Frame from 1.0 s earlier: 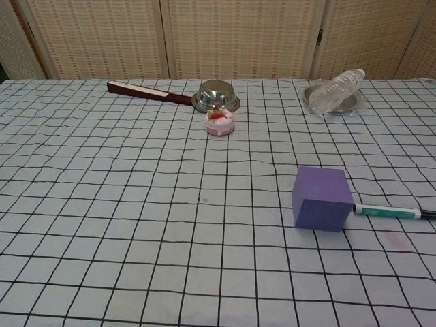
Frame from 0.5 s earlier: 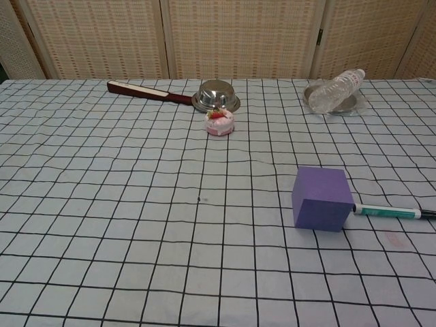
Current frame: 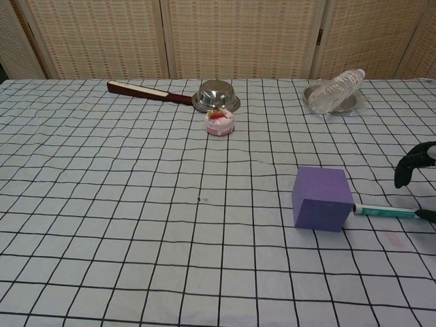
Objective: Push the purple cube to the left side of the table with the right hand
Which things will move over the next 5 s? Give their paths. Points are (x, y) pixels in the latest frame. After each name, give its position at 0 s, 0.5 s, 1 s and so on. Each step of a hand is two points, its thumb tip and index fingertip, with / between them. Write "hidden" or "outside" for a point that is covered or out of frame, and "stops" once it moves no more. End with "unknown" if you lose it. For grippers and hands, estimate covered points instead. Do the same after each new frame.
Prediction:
purple cube: (322, 198) (322, 198) (322, 198) (322, 198) (322, 198) (322, 198) (312, 201) (283, 205) (236, 208) (199, 211) (188, 213)
green and white marker: (398, 213) (398, 213) (400, 216) (406, 221) (410, 224) (416, 201) (392, 194) (354, 196) (305, 196) (266, 196) (257, 201)
right robot hand: (416, 213)/(399, 187) (397, 219)/(384, 199) (390, 227)/(381, 210) (392, 231)/(389, 217) (394, 233)/(393, 220) (400, 209)/(398, 196) (372, 203)/(370, 189) (335, 206)/(332, 192) (289, 207)/(286, 193) (250, 206)/(246, 193) (242, 213)/(238, 200)

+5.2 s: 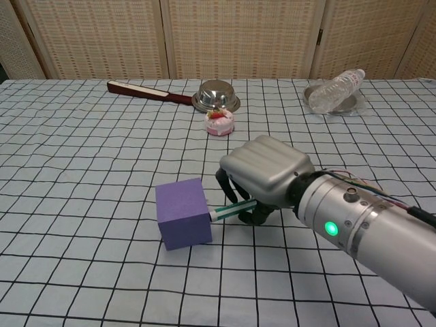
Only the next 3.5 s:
purple cube: (183, 213) (138, 211) (93, 203) (62, 200) stops
green and white marker: (253, 204) (206, 204) (159, 198) (131, 194) (207, 184) (324, 193) (348, 209) (348, 209)
right robot hand: (239, 216)/(235, 202) (193, 215)/(190, 202) (146, 208)/(144, 195) (119, 204)/(116, 191) (191, 195)/(188, 182) (313, 202)/(296, 173) (344, 217)/(308, 164) outside

